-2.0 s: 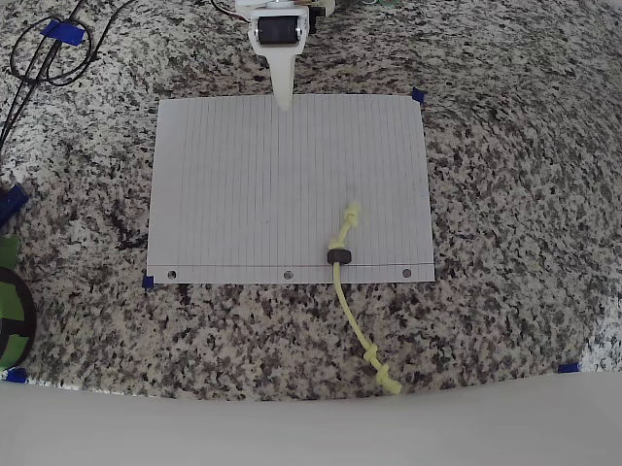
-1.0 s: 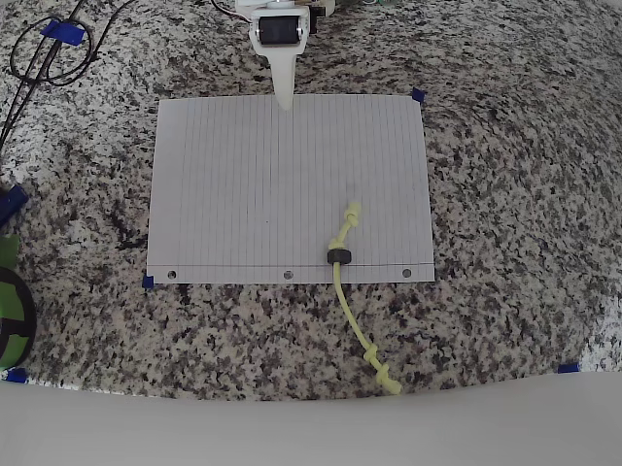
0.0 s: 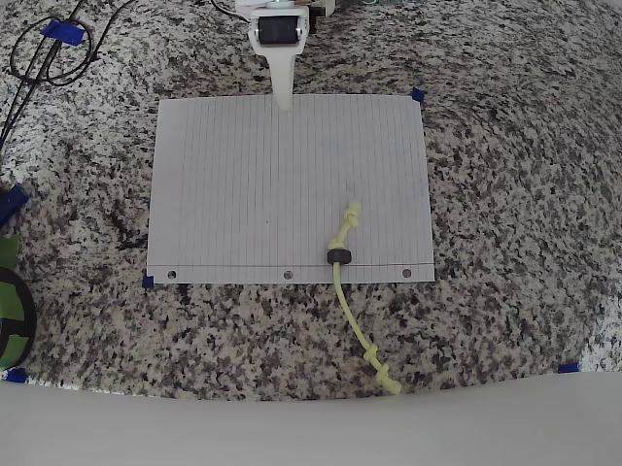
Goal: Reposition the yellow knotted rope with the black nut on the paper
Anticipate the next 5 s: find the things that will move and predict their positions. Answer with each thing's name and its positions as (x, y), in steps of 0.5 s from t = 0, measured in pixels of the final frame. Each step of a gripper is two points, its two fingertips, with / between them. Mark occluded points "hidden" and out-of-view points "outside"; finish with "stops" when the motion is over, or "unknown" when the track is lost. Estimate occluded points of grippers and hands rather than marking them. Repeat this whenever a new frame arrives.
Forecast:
yellow knotted rope with black nut: (348, 296) (348, 296) (348, 296) (348, 296) (348, 296) (348, 296) (348, 296) (349, 296) (352, 294) (322, 291) (201, 232)
white gripper with green markings: (285, 107)/(285, 111) (272, 92)/(271, 95) (283, 136)/(293, 140) (301, 178)/(322, 183) (339, 206)/(370, 213) (343, 214)/(372, 220) (333, 218)/(361, 225) (332, 222)/(359, 228) (332, 221)/(349, 226) (311, 224)/(317, 230) (206, 184)/(199, 191)

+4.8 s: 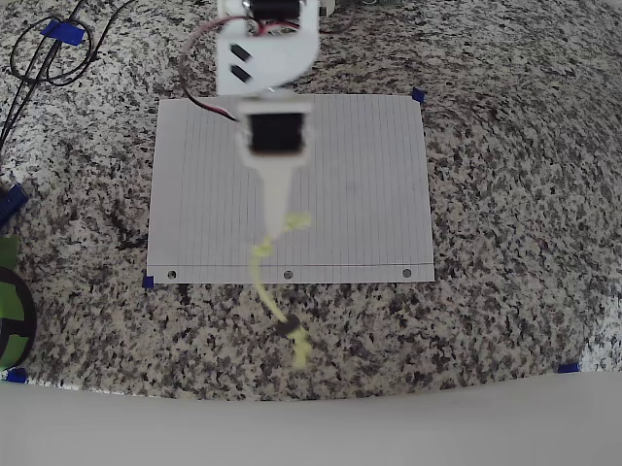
yellow knotted rope with black nut: (278, 288) (86, 147) (145, 131) (201, 123) (242, 144) (272, 153) (278, 154) stops
white gripper with green markings: (275, 231)/(273, 239) (103, 113)/(88, 120) (169, 102)/(162, 107) (236, 96)/(235, 100) (295, 108)/(302, 112) (320, 109)/(340, 113) (322, 110)/(349, 115) (280, 110)/(285, 119) (238, 131)/(235, 148) (208, 151)/(202, 175) (202, 159)/(194, 185)

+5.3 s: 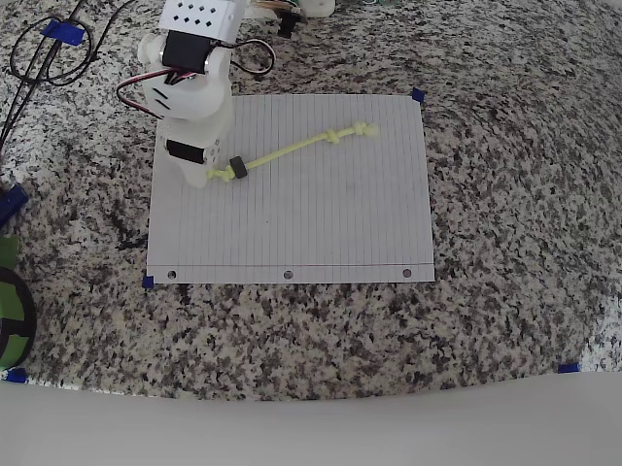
yellow knotted rope with black nut: (278, 154) (278, 154) (278, 154) (263, 151) (188, 143) (130, 132) (141, 115) (153, 107) (169, 113) (185, 118) (140, 119)
white gripper with green markings: (207, 162)/(200, 187) (210, 163)/(205, 189) (208, 163)/(202, 186) (198, 157)/(195, 174) (154, 119)/(158, 132) (118, 87)/(128, 98) (117, 79)/(126, 91) (124, 74)/(134, 86) (145, 75)/(156, 85) (166, 76)/(179, 84) (109, 84)/(120, 95)

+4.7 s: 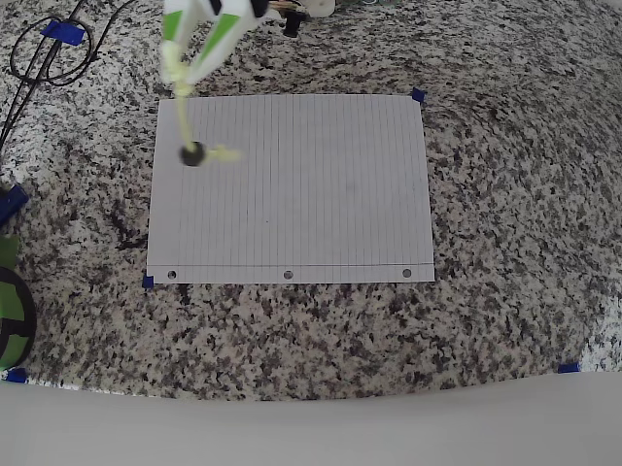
yellow knotted rope with black nut: (191, 120) (105, 118) (185, 136) (218, 139) (173, 126) (121, 118) (133, 124) (207, 133) (207, 131) (206, 133) (248, 148)
white gripper with green markings: (174, 77)/(189, 84) (65, 88)/(74, 103) (147, 106)/(161, 116) (193, 109)/(212, 115) (153, 100)/(174, 106) (94, 98)/(115, 106) (124, 113)/(143, 120) (204, 119)/(223, 123) (188, 112)/(209, 115) (199, 119)/(221, 122) (272, 131)/(296, 130)

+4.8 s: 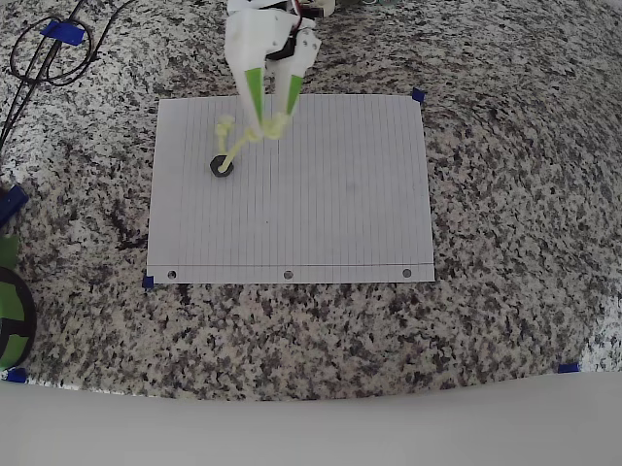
yellow knotted rope with black nut: (242, 141) (257, 158) (266, 168) stops
white gripper with green markings: (261, 131)/(283, 132) (287, 130)/(316, 127) (287, 124)/(314, 120) (250, 110)/(260, 111) (230, 112)/(235, 114) (215, 114)/(218, 117) (201, 114)/(202, 118) (193, 114)/(193, 119) (209, 114)/(211, 119) (215, 112)/(218, 117) (213, 109)/(217, 114)

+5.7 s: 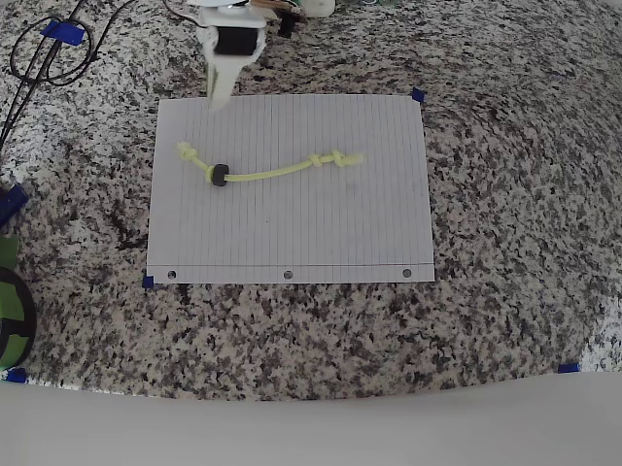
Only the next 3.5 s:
white gripper with green markings: (211, 106)/(216, 111) (251, 112)/(255, 116) (264, 108)/(264, 112) stops

